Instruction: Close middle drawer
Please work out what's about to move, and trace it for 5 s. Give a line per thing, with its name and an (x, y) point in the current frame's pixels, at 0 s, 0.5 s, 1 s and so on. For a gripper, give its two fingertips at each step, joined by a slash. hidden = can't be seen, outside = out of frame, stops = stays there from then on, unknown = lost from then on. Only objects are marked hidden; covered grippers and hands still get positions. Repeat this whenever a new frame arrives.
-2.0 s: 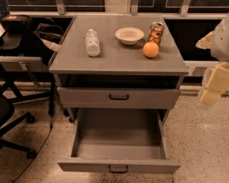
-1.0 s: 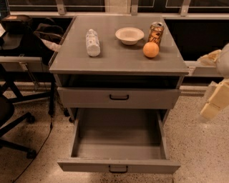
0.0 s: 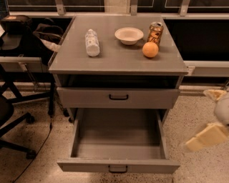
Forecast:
robot gripper: (204, 92)/(183, 147) (207, 99)/(180, 152) (206, 108)/(177, 160) (201, 130)/(170, 174) (200, 140)/(166, 177) (189, 147)/(170, 167) (178, 155)/(177, 158) (174, 160)/(173, 163) (170, 165)/(169, 168) (165, 169)/(164, 171) (163, 170)/(162, 172)

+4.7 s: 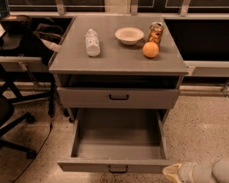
grey drawer with black handle: (118, 140) (118, 140) (118, 140) (118, 139) (118, 133) (118, 128) (118, 121) (118, 114) (118, 114) (118, 112) (118, 112)
robot gripper: (164, 169)/(163, 171) (162, 171)/(161, 173) (161, 171)/(160, 173) (159, 168)/(158, 170) (157, 162)/(156, 164) (155, 156)/(155, 157) (153, 143)/(153, 145) (151, 133)/(150, 134) (150, 131)/(149, 133) (148, 129)/(148, 131) (148, 129)/(148, 131)

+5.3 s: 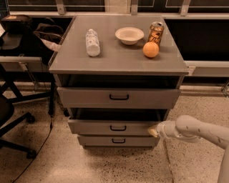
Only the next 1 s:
robot gripper: (148, 129)/(148, 130) (151, 124)/(142, 134) (155, 122)/(139, 139)

